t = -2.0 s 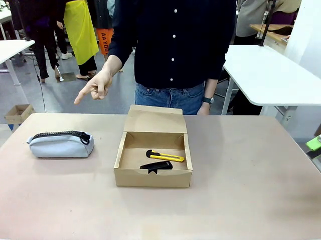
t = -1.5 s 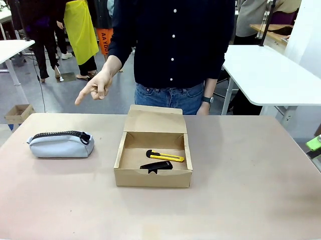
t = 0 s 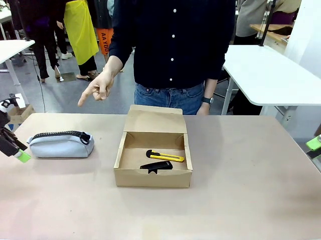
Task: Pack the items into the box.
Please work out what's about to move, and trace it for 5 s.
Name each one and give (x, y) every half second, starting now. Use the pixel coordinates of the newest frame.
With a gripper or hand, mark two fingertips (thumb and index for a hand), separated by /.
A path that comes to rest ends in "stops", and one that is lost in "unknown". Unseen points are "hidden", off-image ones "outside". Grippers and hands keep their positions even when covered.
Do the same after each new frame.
light blue pencil case: (61, 145) (61, 145) (61, 145) (61, 145) (61, 145) (61, 145) (61, 145) (61, 145) (61, 145) (59, 145) (47, 146)
hand on the left: (103, 98)/(79, 105) (103, 98)/(79, 105) (103, 98)/(79, 105) (103, 98)/(80, 105) (103, 99)/(80, 106) (104, 99)/(81, 106) (105, 100)/(83, 107) (104, 100)/(83, 108) (107, 100)/(90, 108) (124, 102)/(123, 107) (124, 115)/(121, 119)
hand on the right: (197, 115)/(201, 121) (197, 115)/(201, 121) (197, 115)/(200, 121) (197, 115)/(200, 121) (196, 115)/(200, 121) (196, 115)/(200, 121) (195, 115)/(199, 121) (193, 115)/(196, 121) (189, 115)/(193, 121) (186, 115)/(189, 122) (184, 115)/(187, 122)
robot's left gripper: (24, 161)/(23, 150) outside/(9, 127) (21, 125)/(41, 106) (19, 123)/(39, 104) (34, 124)/(47, 105) (41, 133)/(53, 116) (48, 149)/(60, 135) (52, 153)/(64, 139) (57, 149)/(60, 145) (56, 148)/(59, 144) (44, 147)/(45, 146)

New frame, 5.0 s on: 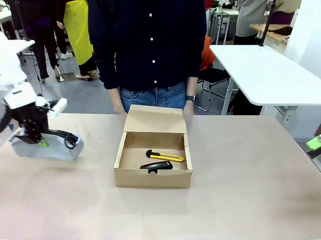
light blue pencil case: (47, 146) (26, 148) (55, 139) (111, 135) (150, 137) (150, 140) (154, 145) (154, 150) stops
hand on the left: (124, 115)/(121, 119) (118, 116)/(115, 122) (118, 115)/(115, 121) (117, 115)/(114, 121) outside outside outside outside outside outside outside
hand on the right: (184, 115)/(187, 122) (185, 116)/(188, 124) (184, 116)/(188, 124) (189, 116)/(192, 123) (196, 116)/(199, 122) (198, 116)/(201, 122) stops
robot's left gripper: (44, 147)/(45, 146) (15, 148)/(16, 146) (25, 144)/(26, 142) (115, 134)/(115, 132) (152, 137)/(152, 135) (147, 141)/(147, 140) (152, 143)/(152, 142) (153, 153)/(153, 152) (152, 155)/(152, 142) (152, 153)/(152, 138) (150, 151)/(150, 134)

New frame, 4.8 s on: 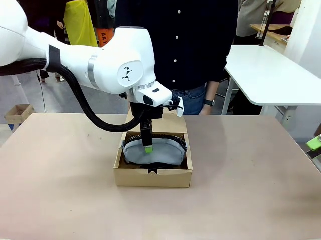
hand on the left: outside outside (136, 113)/(133, 119) (135, 112)/(133, 119) (135, 112)/(132, 119) (143, 60)/(137, 66) (149, 79)/(140, 87) (153, 115)/(143, 125) (153, 120)/(144, 131) (151, 118)/(142, 130) (144, 115)/(137, 125)
hand on the right: (199, 115)/(202, 121) (199, 115)/(202, 121) (198, 115)/(201, 121) (197, 115)/(200, 121) (196, 115)/(199, 121) (205, 56)/(209, 65) (181, 77)/(189, 85) (159, 114)/(169, 124) (157, 119)/(166, 131) (156, 119)/(165, 131) (171, 117)/(177, 127)
robot's left gripper: (150, 152)/(150, 135) (141, 141)/(143, 126) (46, 101)/(61, 106) (11, 103)/(32, 113) (18, 96)/(39, 107) (17, 96)/(38, 107) (17, 96)/(38, 107) (17, 96)/(38, 107) (17, 96)/(38, 107) (71, 101)/(74, 115) (88, 103)/(86, 118)
robot's right gripper: (311, 157)/(310, 147) (311, 157)/(310, 147) (311, 157)/(310, 148) (311, 157)/(310, 148) (311, 157)/(310, 147) (311, 157)/(310, 147) (311, 157)/(310, 147) (311, 157)/(310, 147) (311, 157)/(310, 147) (259, 134)/(255, 123) (255, 133)/(251, 121)

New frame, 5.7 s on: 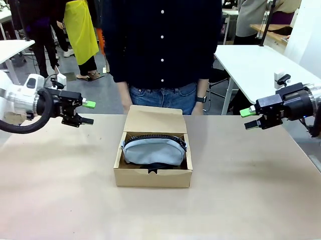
cardboard box with hinged lid: (153, 148) (153, 148) (153, 148) (153, 148) (153, 148) (154, 142) (154, 136) (154, 136) (154, 139) (154, 144) (154, 150)
hand on the left: (133, 112)/(130, 119) (128, 114)/(125, 120) (125, 115)/(122, 121) (124, 116)/(121, 122) (125, 114)/(122, 121) (126, 112)/(123, 119) outside outside outside outside outside
hand on the right: (192, 115)/(195, 121) (182, 115)/(185, 121) (182, 114)/(186, 121) (183, 115)/(187, 122) (184, 115)/(188, 122) (187, 112)/(190, 119) (193, 109)/(196, 117) (196, 109)/(199, 117) (197, 110)/(200, 117) (197, 111)/(200, 118) (196, 112)/(199, 119)
robot's left gripper: (94, 107)/(92, 121) (114, 109)/(110, 123) (123, 106)/(118, 121) (128, 109)/(123, 124) (130, 111)/(126, 125) (132, 110)/(129, 123) (127, 111)/(127, 122) (127, 111)/(127, 121) (127, 112)/(127, 121) (127, 120)/(127, 121) (128, 133)/(130, 126)
robot's right gripper: (245, 127)/(241, 114) (234, 138)/(231, 123) (192, 127)/(188, 111) (180, 131)/(175, 115) (178, 129)/(175, 113) (180, 121)/(180, 104) (182, 123)/(181, 108) (183, 124)/(182, 110) (182, 124)/(181, 111) (179, 123)/(179, 117) (178, 133)/(181, 134)

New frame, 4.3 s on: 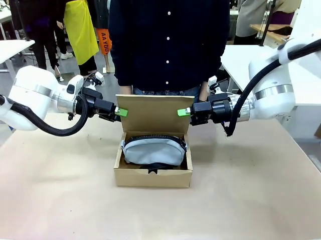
cardboard box with hinged lid: (154, 141) (154, 147) (154, 154) (153, 159) stops
hand on the right: (197, 110)/(200, 118) (196, 112)/(199, 119) (195, 113)/(199, 120) (195, 115)/(198, 121) stops
robot's left gripper: (127, 114)/(127, 120) (129, 129)/(129, 124) (123, 136)/(127, 127) (107, 137)/(112, 126) (67, 125)/(75, 111) (104, 110)/(108, 98) (147, 119)/(146, 109) (144, 147)/(148, 134) (142, 153)/(146, 138) (141, 150)/(145, 135) (125, 146)/(130, 127)
robot's right gripper: (179, 122)/(178, 112) (180, 129)/(181, 127) (180, 133)/(185, 137) (202, 127)/(209, 132) (221, 116)/(227, 120) (194, 107)/(194, 110) (167, 122)/(163, 128) (166, 131)/(163, 138) (169, 138)/(166, 147) (170, 139)/(169, 153) (183, 127)/(184, 142)

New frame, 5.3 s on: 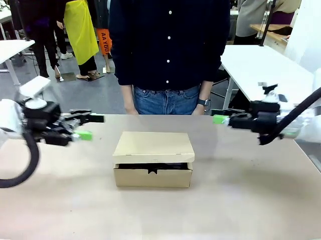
light blue pencil case: (154, 151) (154, 151) (154, 151) (154, 151) (154, 151) (154, 151) (155, 149) (159, 141) hidden hidden hidden
cardboard box with hinged lid: (153, 160) (153, 160) (153, 160) (153, 160) (153, 160) (153, 160) (154, 157) (156, 143) (157, 140) (164, 141) (166, 137)
hand on the left: (138, 114)/(135, 121) (138, 114)/(135, 121) (138, 114)/(135, 121) (138, 114)/(135, 121) (138, 114)/(135, 121) (134, 114)/(132, 122) (128, 112)/(130, 122) (168, 93)/(172, 107) (122, 131)/(144, 145) (125, 113)/(132, 127) (138, 104)/(134, 118)
hand on the right: (192, 115)/(196, 121) (192, 115)/(195, 121) (192, 115)/(195, 121) (191, 115)/(195, 121) (191, 115)/(194, 121) (191, 115)/(193, 122) (196, 119)/(191, 131) (193, 139)/(191, 158) (181, 110)/(173, 124) (179, 107)/(188, 117) (184, 101)/(193, 113)
robot's left gripper: (92, 138)/(104, 120) (27, 128)/(44, 128) stops
robot's right gripper: (208, 114)/(211, 120) (210, 113)/(213, 118) (211, 113)/(214, 117) (219, 121)/(224, 117) (247, 139)/(254, 128) (243, 141)/(251, 130) stops

